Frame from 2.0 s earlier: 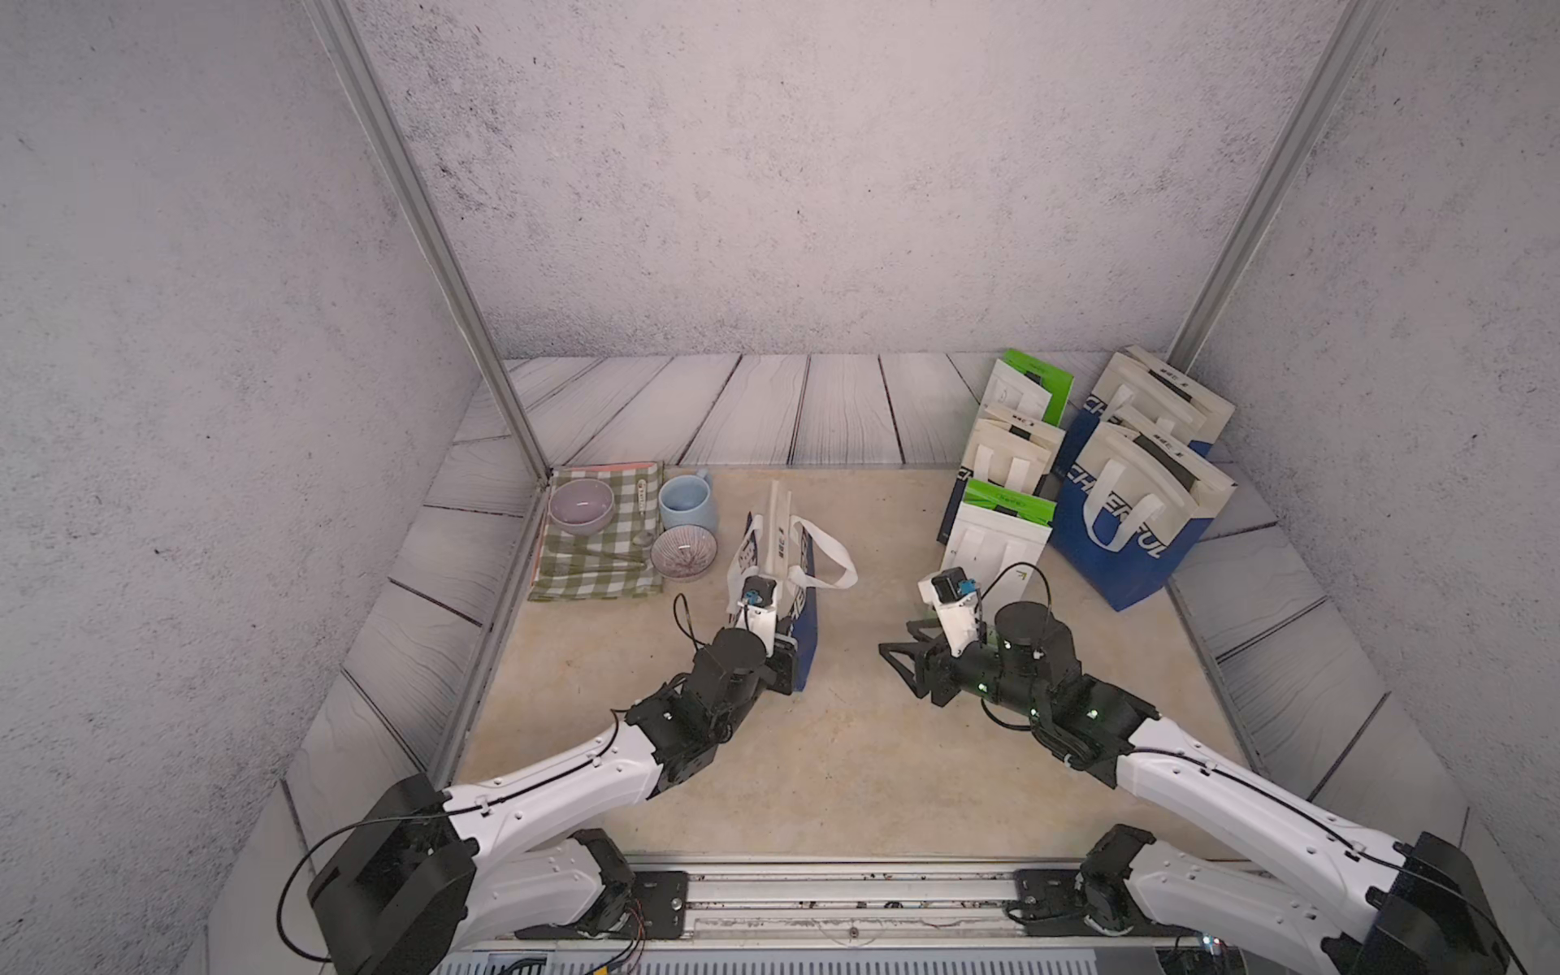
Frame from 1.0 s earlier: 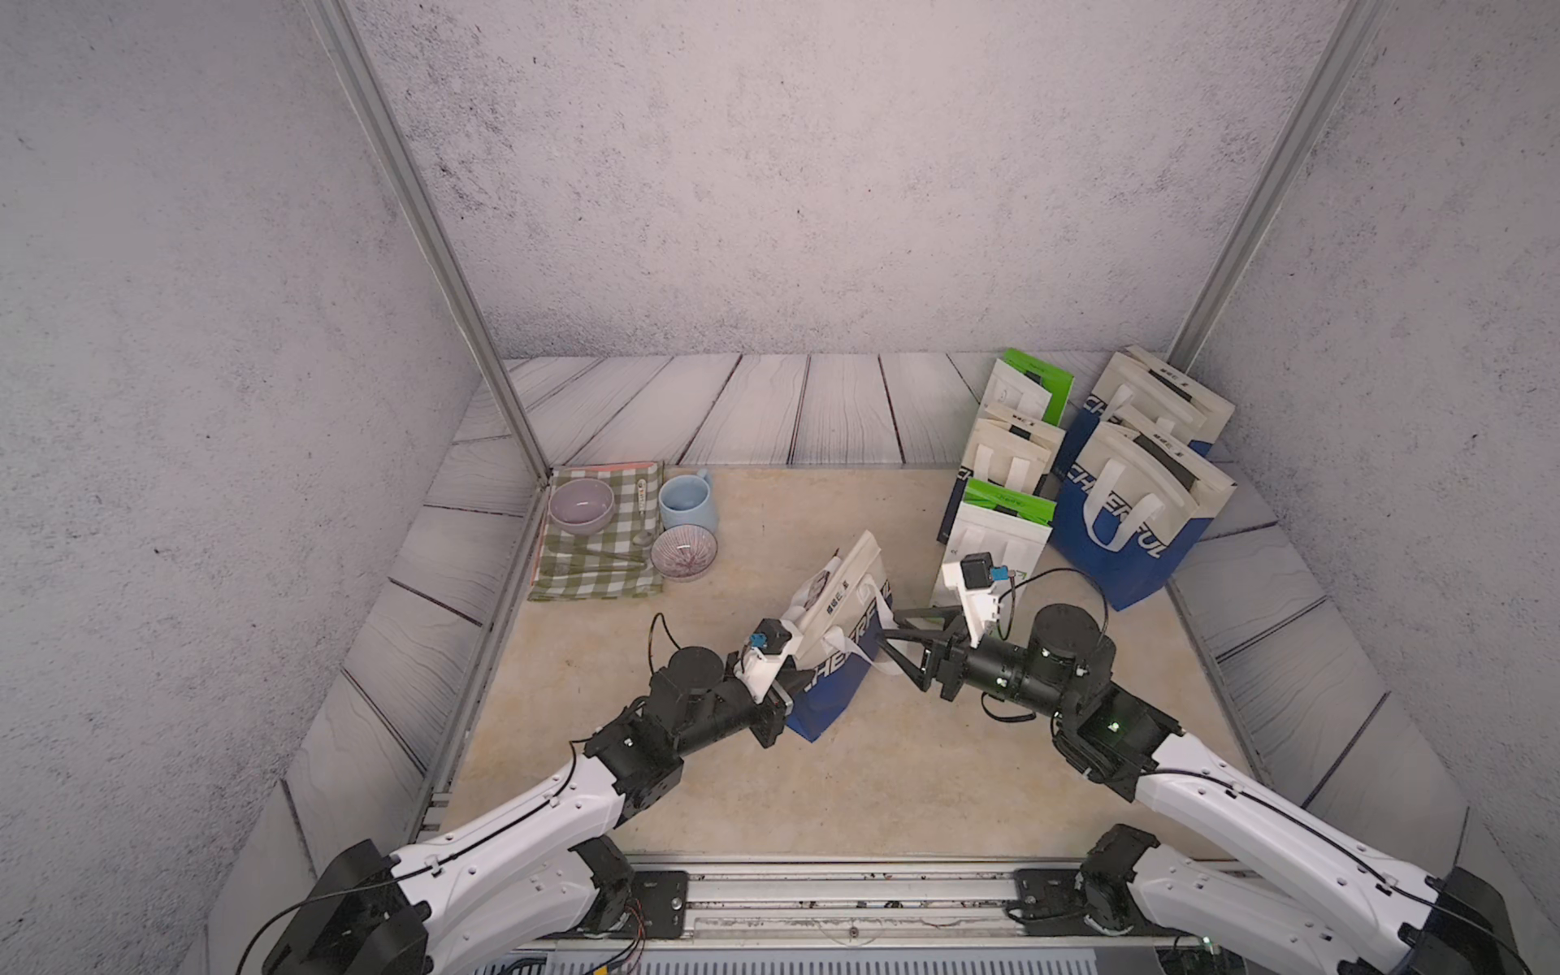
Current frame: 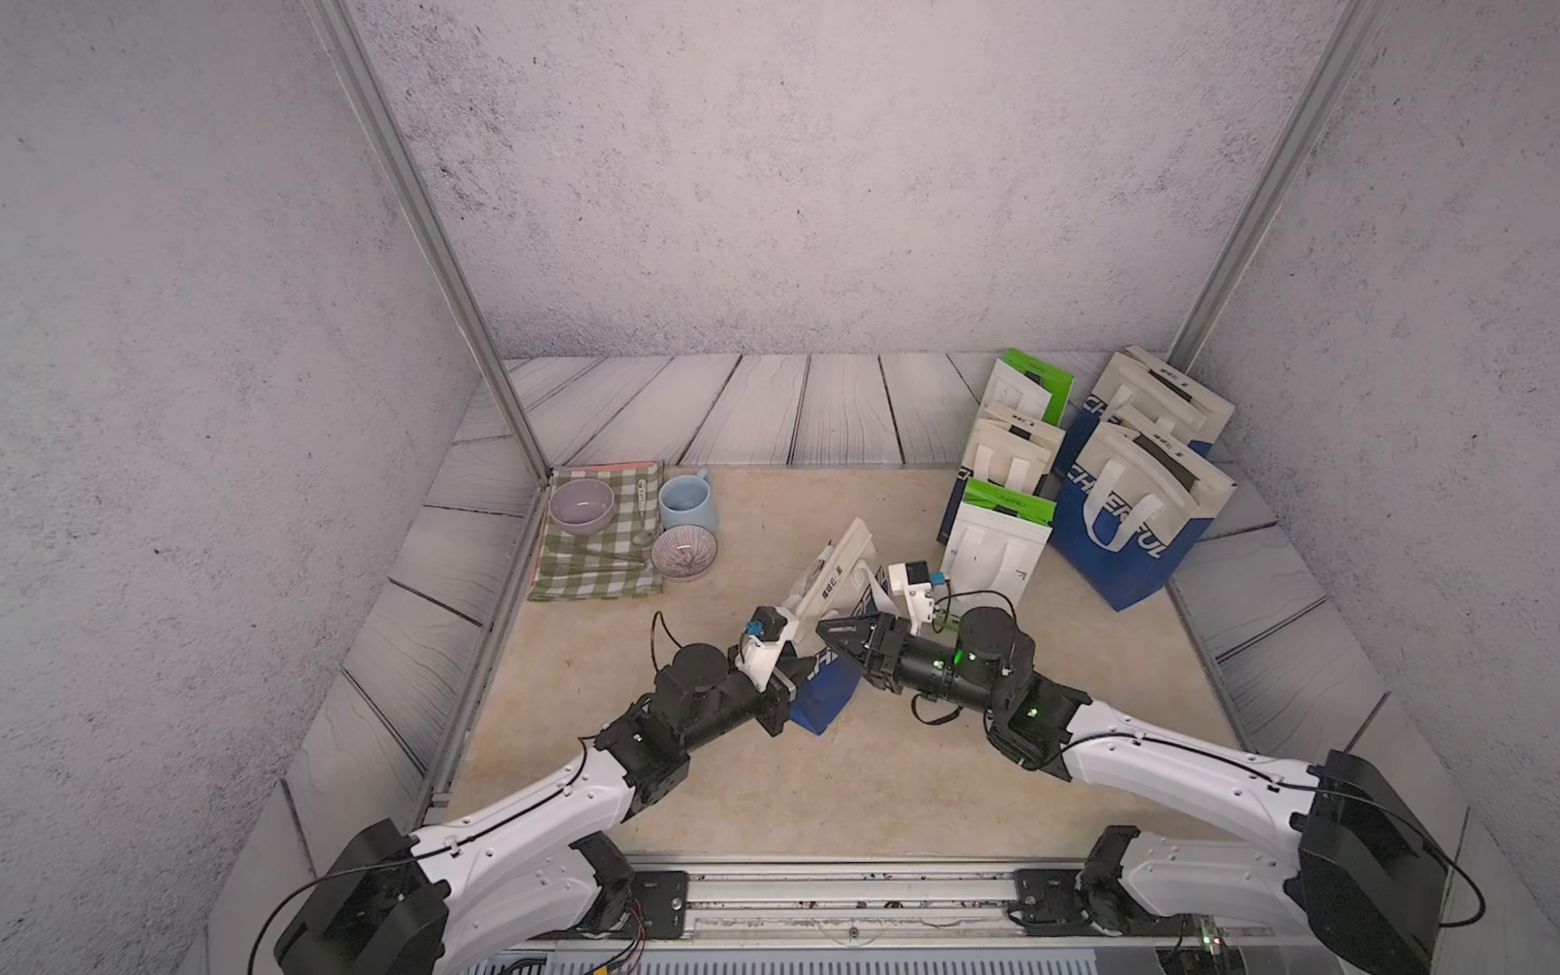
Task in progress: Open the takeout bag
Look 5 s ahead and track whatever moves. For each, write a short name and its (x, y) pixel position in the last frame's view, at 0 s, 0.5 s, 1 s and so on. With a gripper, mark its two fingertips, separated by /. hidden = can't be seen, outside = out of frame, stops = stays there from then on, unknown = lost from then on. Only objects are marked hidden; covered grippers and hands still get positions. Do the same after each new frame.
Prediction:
robot's right gripper: (818, 628)/(826, 639) (804, 615)/(808, 634) (803, 613)/(804, 624) (805, 617)/(805, 617) (803, 613)/(803, 613) (804, 606)/(804, 606) (805, 600)/(805, 601) (808, 599)/(808, 599) (809, 595)/(809, 595) (813, 573)/(813, 573) (812, 556)/(815, 570)

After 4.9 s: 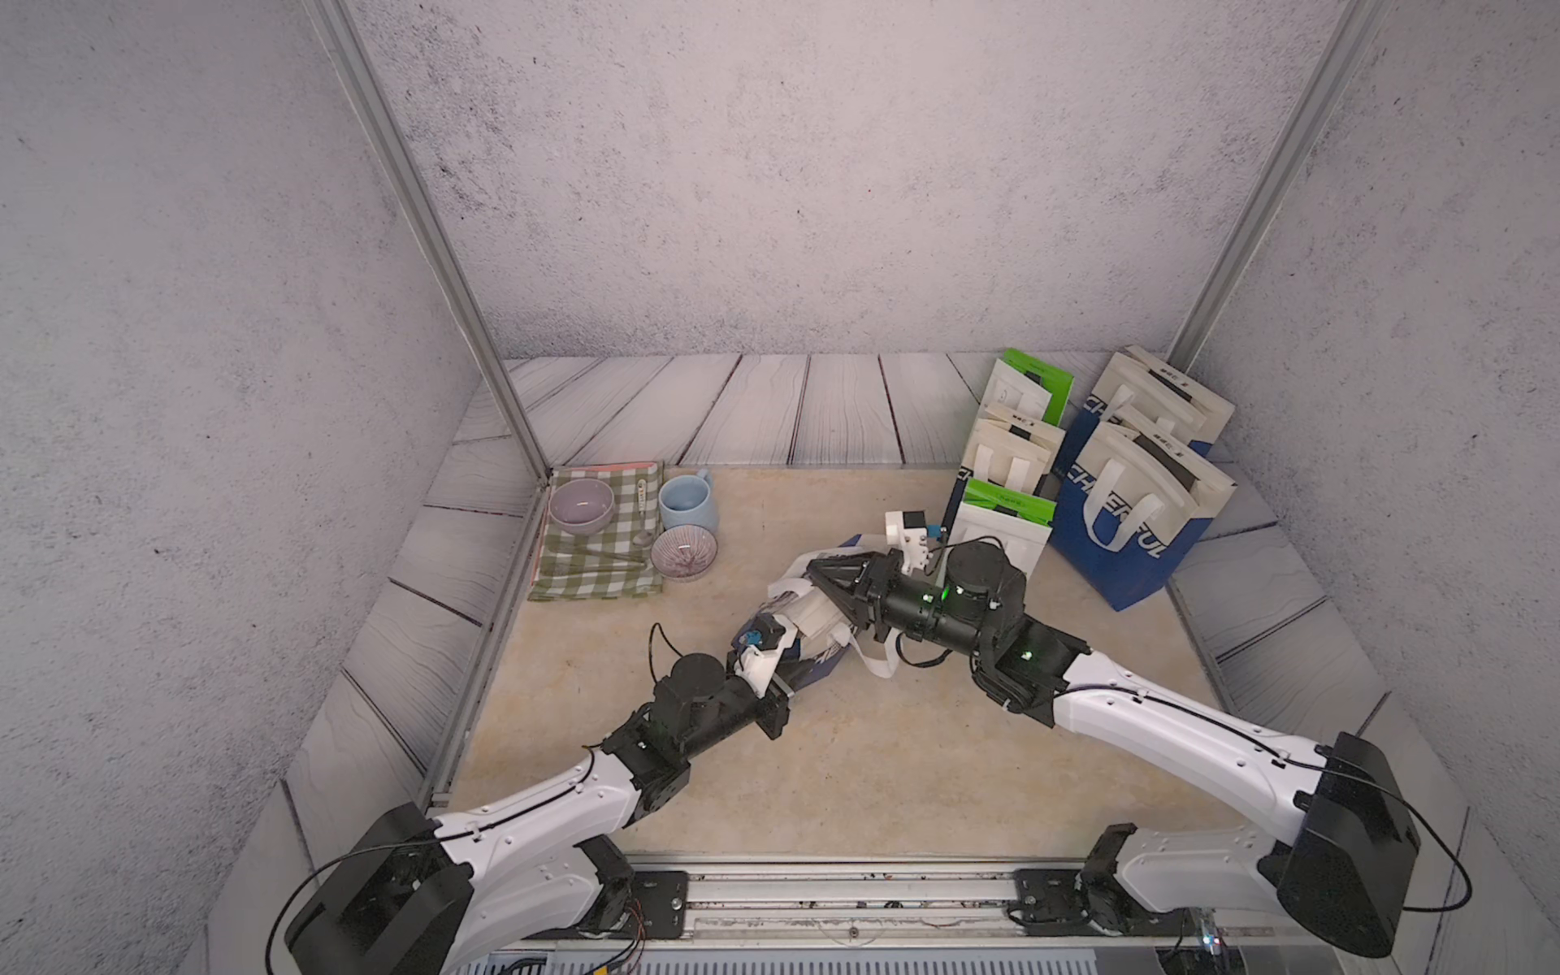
blue and cream takeout bag: (814, 609) (817, 609) (824, 609) (828, 614) (833, 618) (838, 622) (847, 623) (848, 626) (843, 630) (833, 637) (835, 640)
robot's left gripper: (812, 660)/(813, 662) (812, 662)/(813, 663) (812, 662)/(812, 663) (810, 662)/(812, 663) (810, 662)/(811, 663) (809, 661)/(810, 662) (809, 665)/(810, 666) (808, 665)/(810, 667) (799, 669)/(800, 670) (791, 673)/(791, 673) (779, 666)/(791, 674)
robot's right gripper: (811, 564)/(813, 572) (852, 555)/(859, 570) (856, 595)/(867, 609) (844, 582)/(849, 593) (846, 577)/(846, 578) (853, 561)/(853, 561) (860, 533)/(860, 533) (858, 519)/(881, 523) (909, 582)/(940, 562) (876, 600)/(902, 576) (875, 593)/(875, 592)

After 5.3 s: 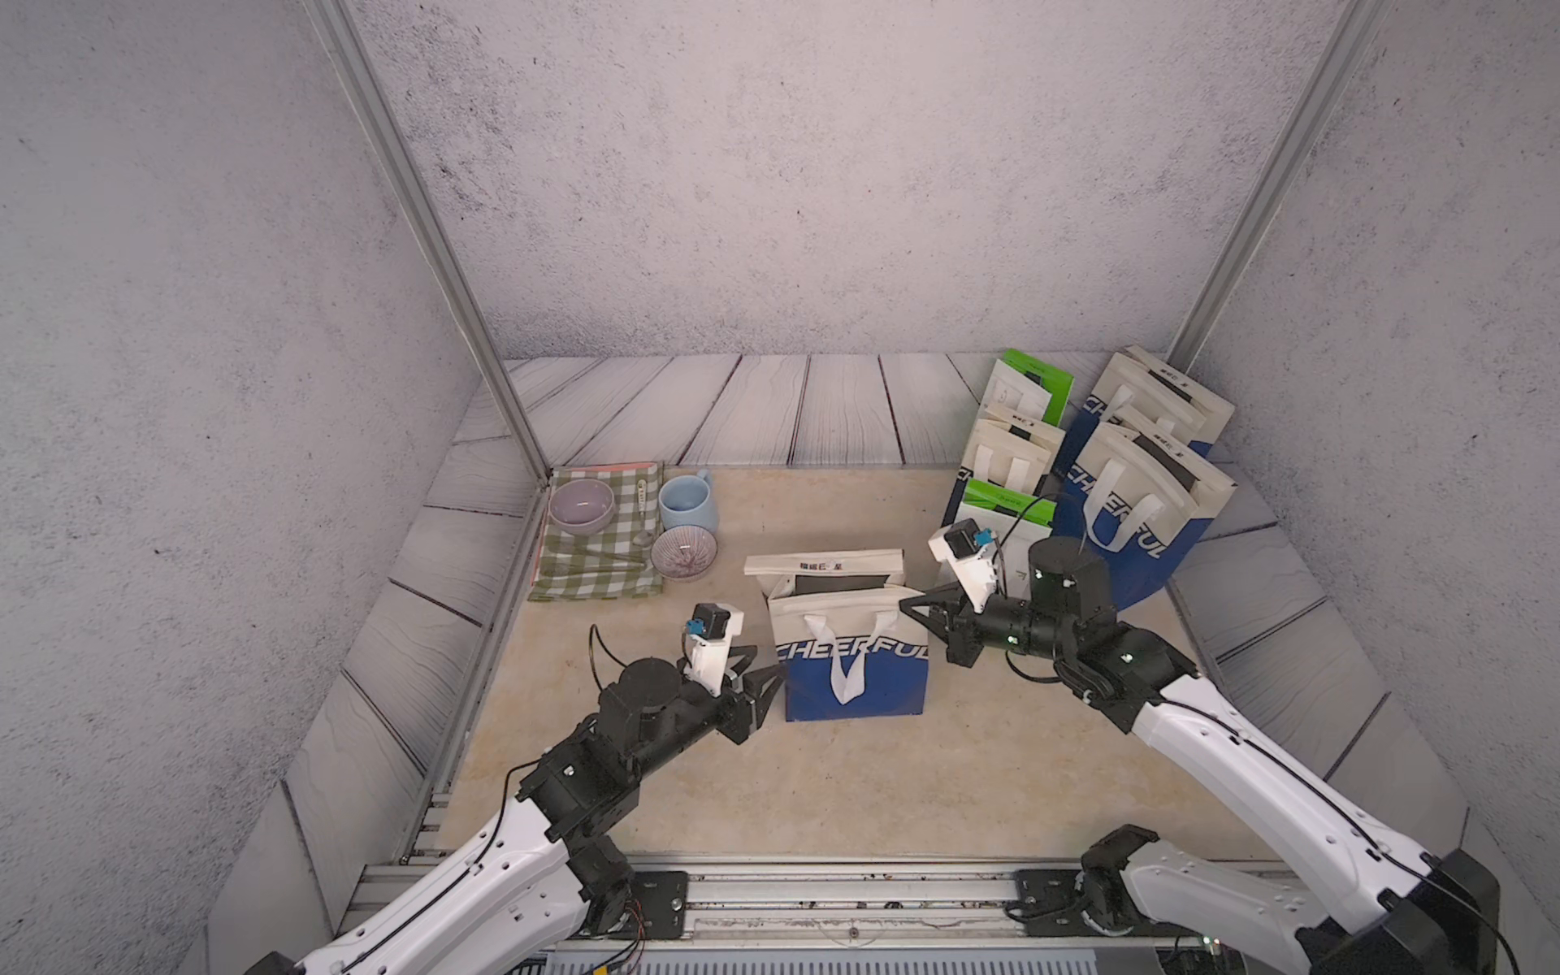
blue and cream takeout bag: (846, 636) (910, 660) (974, 679) (1026, 670) (1068, 656) (1103, 637) (1115, 614) (1107, 585) stops
robot's left gripper: (757, 650)/(786, 666) (724, 656)/(755, 674) (703, 672)/(735, 695) (697, 682)/(729, 704) (694, 684)/(726, 708) (696, 687)/(728, 711) (694, 688)/(726, 713) (693, 689)/(726, 714) (689, 686)/(724, 712) (682, 658)/(732, 677) (633, 646)/(690, 650)
robot's right gripper: (901, 604)/(902, 603) (968, 639)/(968, 638) (1039, 648)/(1040, 648) (1089, 647)/(1090, 647) (1132, 639)/(1133, 639) (1175, 629)/(1176, 629) (1156, 576)/(1156, 576) (1157, 561)/(1158, 561) (1135, 553)/(1190, 575) (1041, 629)/(1090, 638) (1029, 634)/(1082, 637)

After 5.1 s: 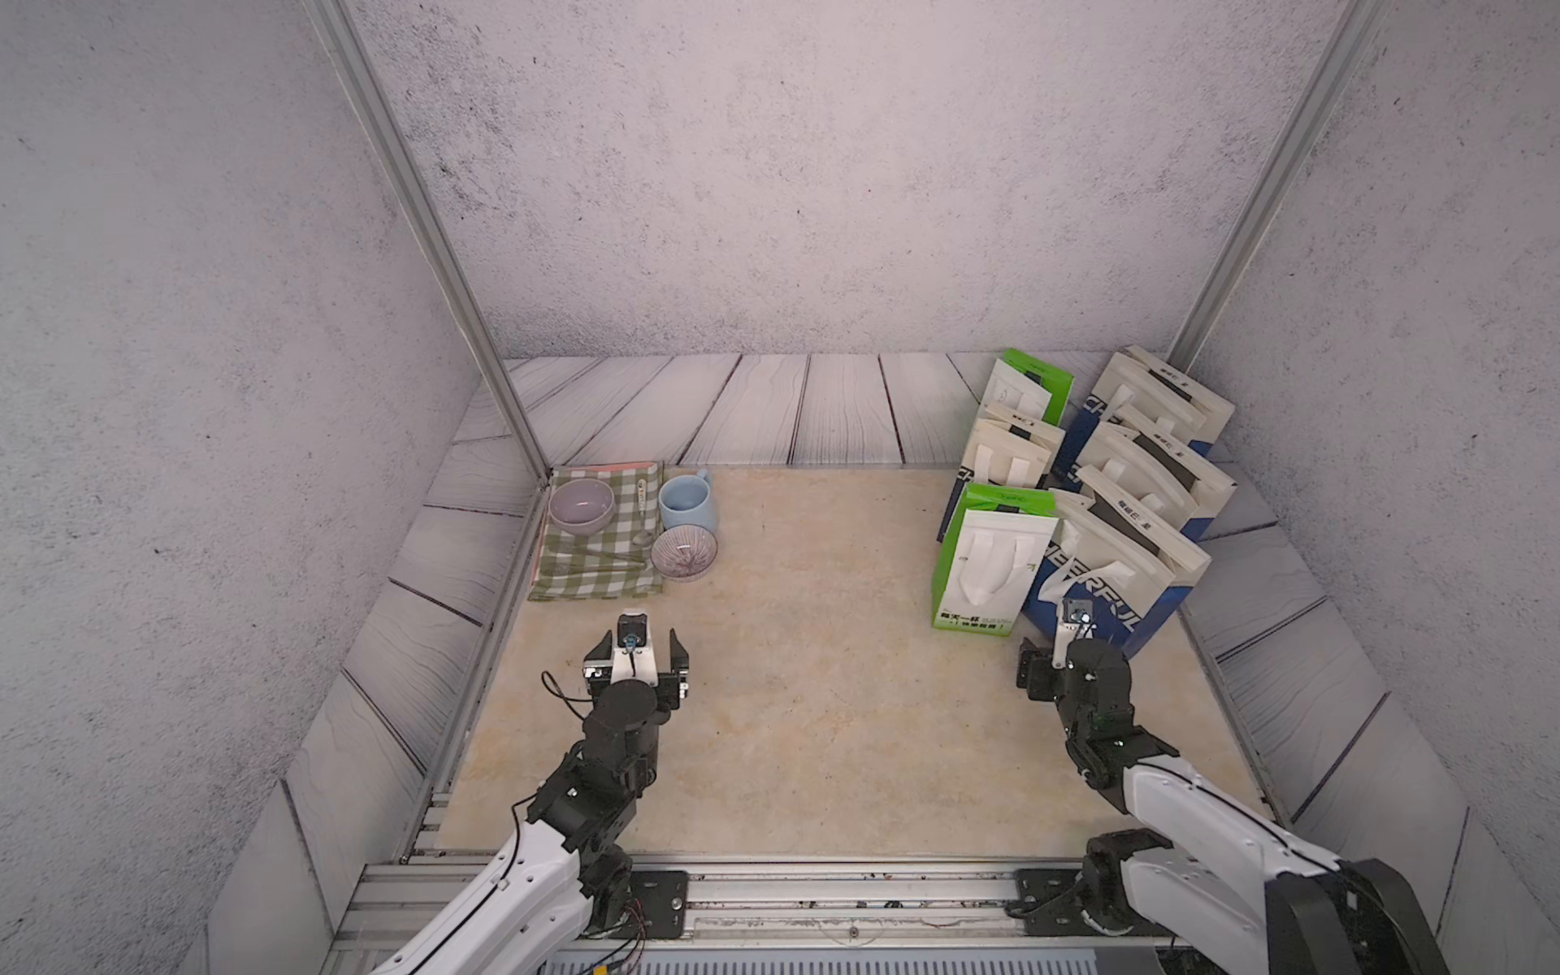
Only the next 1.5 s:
robot's left gripper: (612, 635)/(670, 634) (584, 629)/(638, 623) (606, 592)/(654, 591) (599, 591)/(658, 589)
robot's right gripper: (1028, 641)/(1082, 645) (1039, 612)/(1091, 619) (1020, 587)/(1071, 591) (1013, 589)/(1072, 592)

